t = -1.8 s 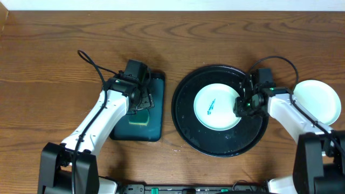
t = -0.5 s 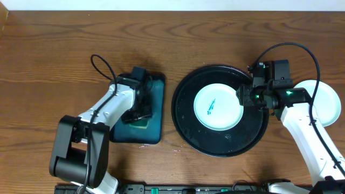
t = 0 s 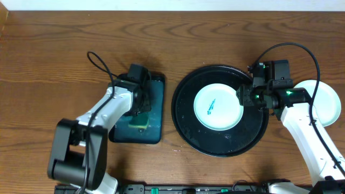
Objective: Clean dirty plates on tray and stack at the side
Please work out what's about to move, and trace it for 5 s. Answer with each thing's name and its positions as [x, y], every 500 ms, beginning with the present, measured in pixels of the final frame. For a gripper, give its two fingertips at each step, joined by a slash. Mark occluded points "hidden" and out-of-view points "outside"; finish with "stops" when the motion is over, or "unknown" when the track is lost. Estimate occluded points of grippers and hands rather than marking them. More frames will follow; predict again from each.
pale green plate: [218, 107] [218, 107] [218, 107] [218, 107] [217, 106] [216, 105] [215, 104] [215, 104] [214, 104] stops
yellow-green sponge: [139, 116] [138, 119] [173, 99] [208, 103] [214, 105] [213, 103] [213, 104] [218, 109] [214, 97] [210, 93] [165, 95]
round black tray: [220, 110] [220, 110] [220, 110] [220, 110] [219, 110] [218, 109] [217, 108] [217, 108] [216, 108] stops
robot's left gripper: [131, 107]/[142, 107] [135, 110]/[136, 110] [170, 82]/[171, 83] [210, 93]/[211, 93] [218, 105]/[220, 105] [195, 96]/[196, 97] [222, 96]/[224, 96] [216, 103]/[217, 104] [193, 92]/[194, 93] [175, 82]/[179, 83] [137, 89]/[145, 89]
robot's right gripper: [237, 93]/[248, 93] [240, 93]/[249, 93] [241, 104]/[245, 105] [240, 106]/[240, 106] [240, 106]/[240, 106] [237, 105]/[237, 105] [237, 106]/[237, 106] [237, 106]/[237, 106] [237, 106]/[237, 106] [235, 106]/[235, 106] [244, 97]/[244, 97]

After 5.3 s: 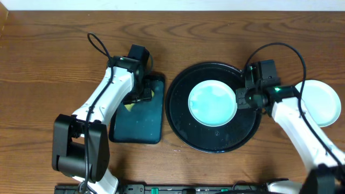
pale green plate: [212, 103] [212, 103] [212, 103] [212, 102] [211, 102] [213, 103] [215, 100] [216, 95] [217, 89] stops
robot's left gripper: [131, 98]/[144, 98] [128, 90]/[149, 90] stops
robot's right gripper: [239, 97]/[246, 97] [233, 101]/[238, 101] [236, 99]/[236, 99] [237, 96]/[237, 96] [234, 99]/[234, 99] [232, 100]/[232, 100] [248, 83]/[248, 83] [237, 82]/[237, 82] stops

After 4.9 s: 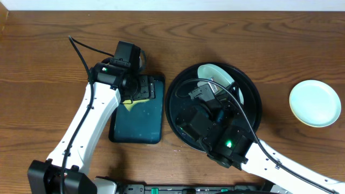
pale green plate: [220, 87] [215, 90] [217, 89] [253, 85] [306, 98] [296, 78] [283, 63] [283, 63] [282, 63] [278, 62] [275, 58]
robot's right gripper: [235, 84]/[235, 84] [231, 86]/[231, 86] [234, 85]/[234, 85] [275, 88]/[275, 88] [334, 116]/[334, 116] [315, 73]/[325, 85] [302, 75]/[313, 84] [276, 81]/[281, 92] [280, 79]/[283, 90] [282, 79]/[283, 83] [282, 79]/[282, 79]

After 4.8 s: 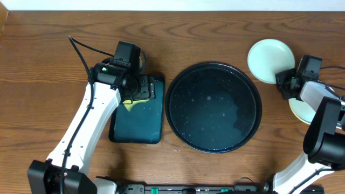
pale green plate: [271, 61] [285, 64] [312, 100] [314, 101] stops
robot's left gripper: [127, 90]/[149, 91] [127, 90]/[149, 91] [127, 90]/[149, 91] [127, 90]/[149, 91] [127, 90]/[150, 90] [121, 87]/[144, 89] stops
robot's right gripper: [279, 81]/[279, 81] [300, 83]/[300, 83] [325, 124]/[326, 128] [318, 96]/[324, 106] [251, 93]/[265, 97] [234, 97]/[250, 97] [230, 97]/[254, 97] [240, 84]/[268, 81] [245, 112]/[275, 105] [243, 113]/[273, 106] [243, 114]/[272, 107]

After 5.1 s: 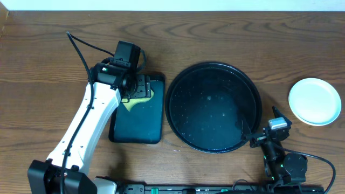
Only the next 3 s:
robot's left gripper: [120, 87]/[143, 89] [99, 83]/[126, 81] [79, 111]/[104, 104] [86, 112]/[109, 106] [89, 113]/[112, 108] stops

